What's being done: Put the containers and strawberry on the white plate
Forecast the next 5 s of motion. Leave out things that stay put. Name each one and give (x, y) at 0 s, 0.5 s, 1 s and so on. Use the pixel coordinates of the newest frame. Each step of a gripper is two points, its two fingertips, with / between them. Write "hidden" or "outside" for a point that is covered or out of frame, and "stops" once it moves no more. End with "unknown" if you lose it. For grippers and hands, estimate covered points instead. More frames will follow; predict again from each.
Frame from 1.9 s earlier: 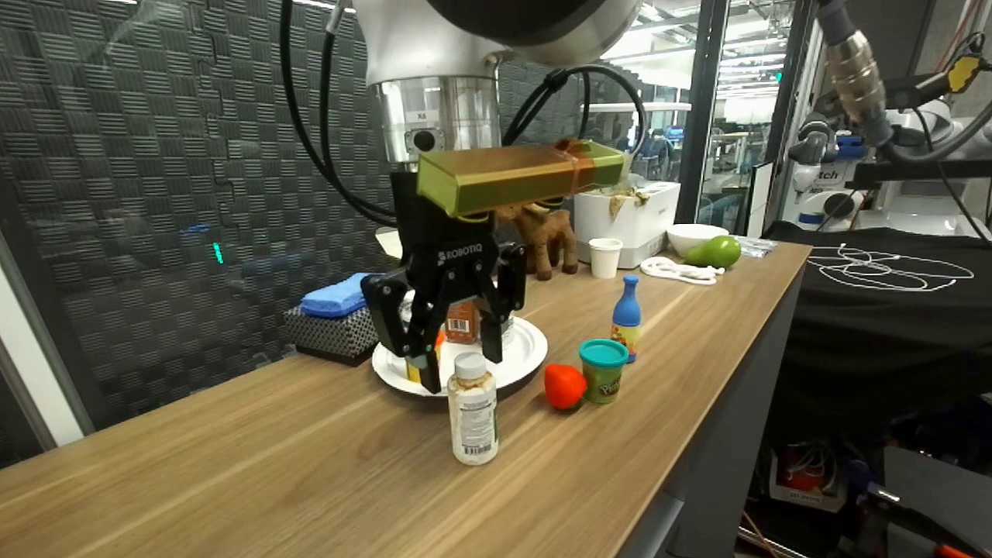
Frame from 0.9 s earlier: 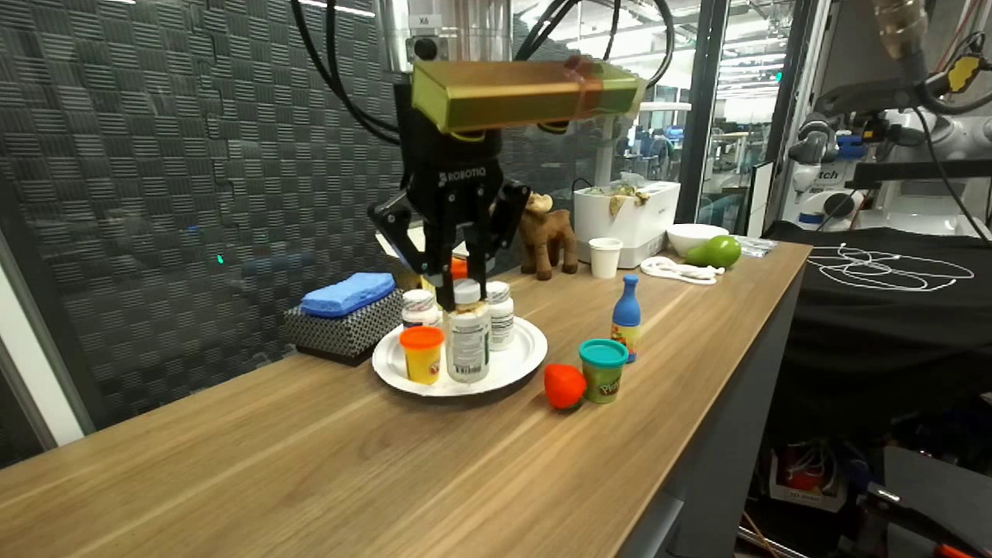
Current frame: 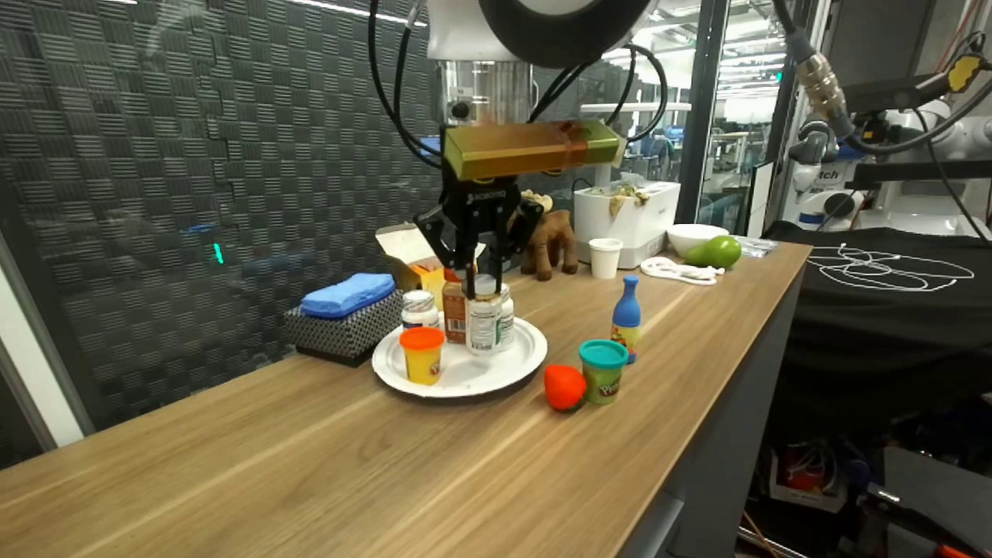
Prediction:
white pill bottle with green label: (484, 316) (475, 323) (459, 320) (450, 319) stops
gripper: (492, 288)/(470, 293) (484, 297)/(462, 303) (466, 294)/(445, 298) (456, 292)/(434, 297) (462, 283)/(403, 294) (448, 256)/(371, 267) (505, 267)/(423, 285) (591, 316)/(507, 333) (640, 338)/(551, 334) (664, 343)/(577, 330) (651, 343)/(570, 323)

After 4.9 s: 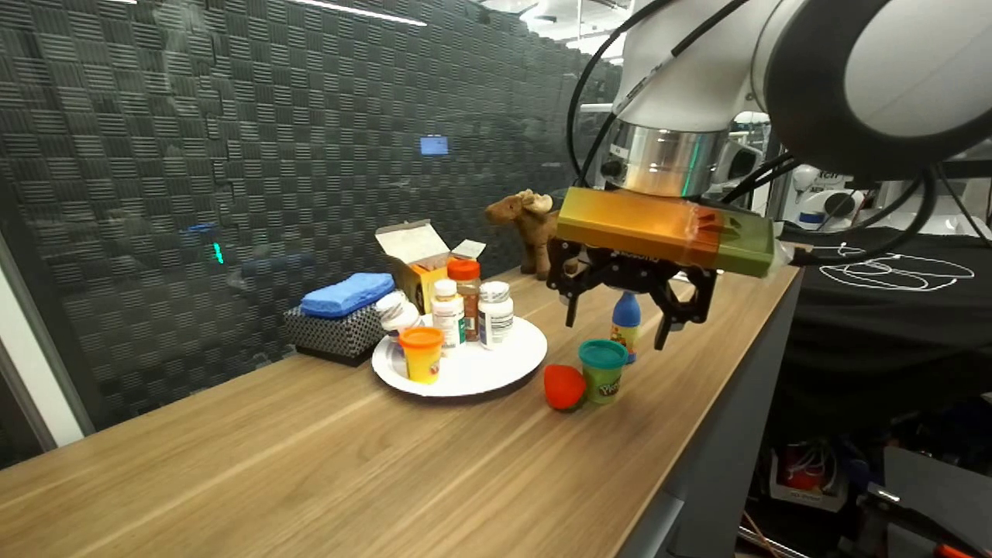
green tub with teal lid: (603, 370) (603, 370) (598, 349) (593, 327) (571, 303) (517, 285) (510, 304) (504, 324) (502, 336) stops
gripper: (653, 343)/(572, 324) (638, 353)/(559, 327) (631, 372)/(566, 350) (625, 359)/(579, 349) (592, 291)/(546, 288) (521, 285)/(480, 282) (483, 331)/(443, 328) (499, 334)/(462, 334) (519, 336)/(483, 337) (521, 340)/(486, 344) (527, 331)/(494, 336)

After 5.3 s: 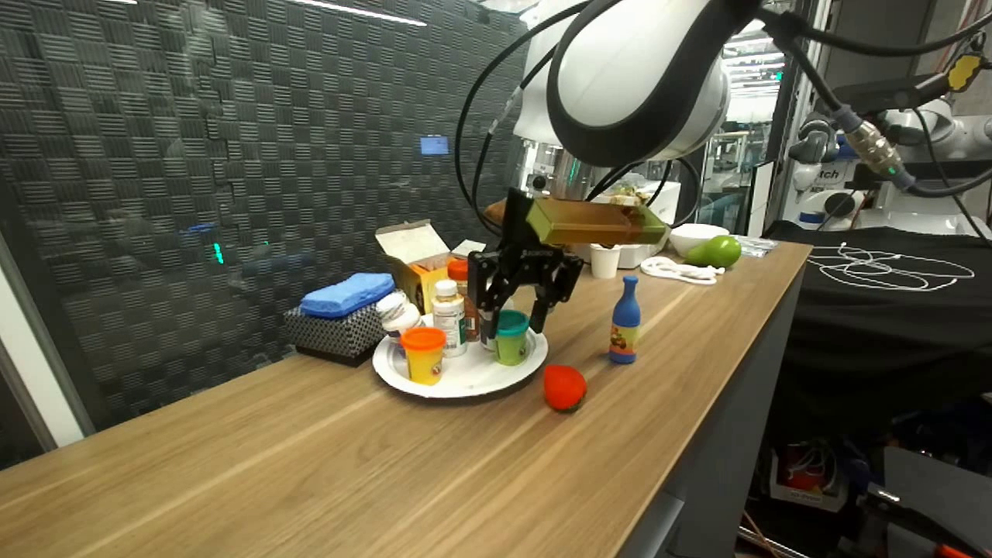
red toy strawberry: (564, 387) (564, 387) (564, 387) (564, 387) (564, 387) (564, 387) (564, 387) (565, 387) (558, 387) (524, 364) (504, 353)
gripper: (532, 330)/(490, 336) (547, 310)/(483, 320) (573, 302)/(490, 323) (597, 338)/(513, 368) (585, 352)/(514, 372) (578, 357)/(507, 375) (597, 370)/(528, 394) (590, 389)/(549, 405) (580, 389)/(543, 406) (542, 365)/(501, 383) (530, 354)/(494, 369)

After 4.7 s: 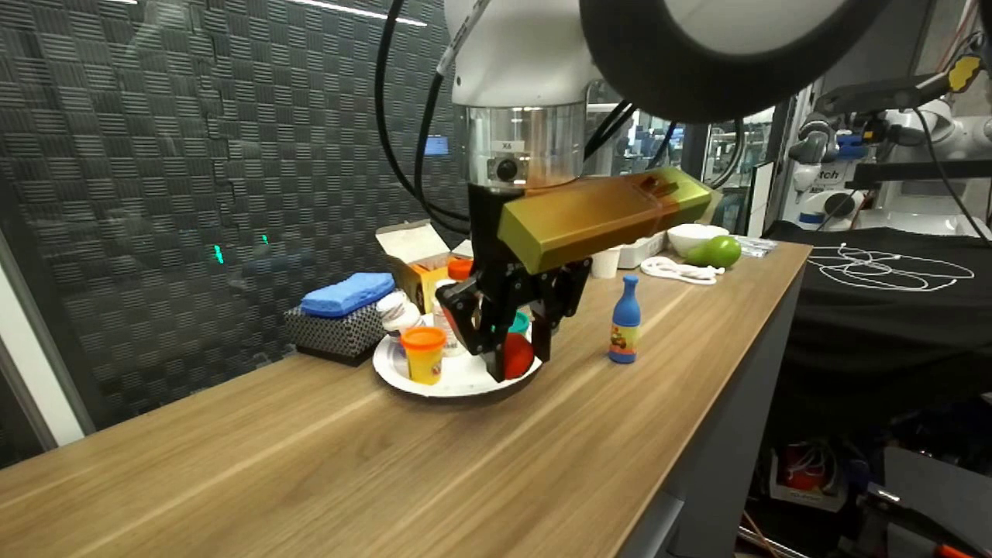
red toy strawberry: (513, 357) (499, 353) (479, 363) stops
gripper: (536, 356)/(497, 374) (521, 353)/(485, 367) (504, 336)/(454, 353) (495, 318)/(421, 342) (540, 274)/(463, 297) (620, 266)/(535, 284) (666, 263)/(584, 268) (673, 269)/(594, 264) (669, 277)/(594, 267) (661, 283)/(596, 273) (638, 287)/(617, 284)

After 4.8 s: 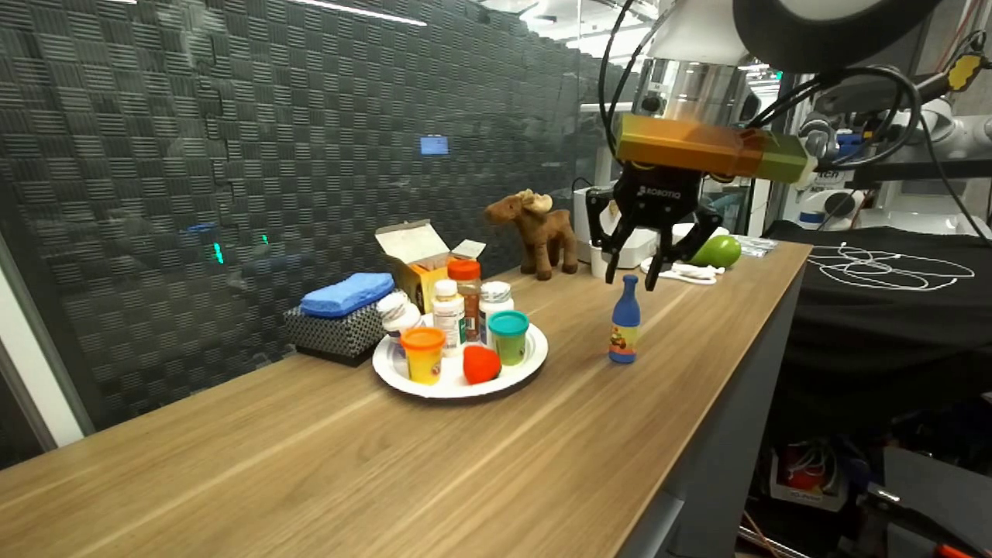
blue toy bottle: (625, 322) (602, 302) (580, 282) (527, 280) (470, 282) (445, 287) (443, 296) (453, 309) (437, 309) (419, 309) (397, 305)
gripper: (647, 287)/(609, 281) (635, 287)/(620, 285) (595, 252)/(579, 252) (502, 199)/(485, 200) (461, 234)/(445, 235) (446, 246)/(430, 248) (441, 252)/(425, 254) (453, 273)/(438, 276) (445, 279)/(430, 282) (424, 274)/(408, 277) (404, 283)/(387, 286)

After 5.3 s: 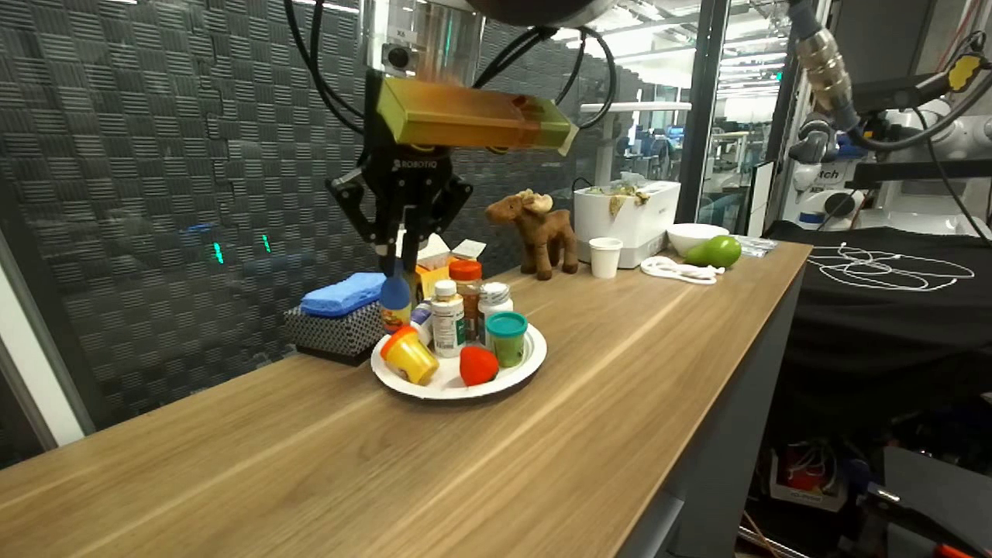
blue toy bottle: (397, 299) (424, 257) (437, 266) (445, 258) (444, 207) (449, 193) (465, 250) (477, 298) (475, 305) (474, 312) (467, 322)
gripper: (404, 269)/(388, 272) (430, 225)/(413, 228) (447, 246)/(430, 248) (458, 251)/(441, 253) (454, 180)/(436, 181) (450, 169)/(430, 166) (465, 224)/(445, 219) (490, 265)/(471, 260) (485, 268)/(468, 262) (485, 283)/(469, 277) (486, 283)/(471, 277)

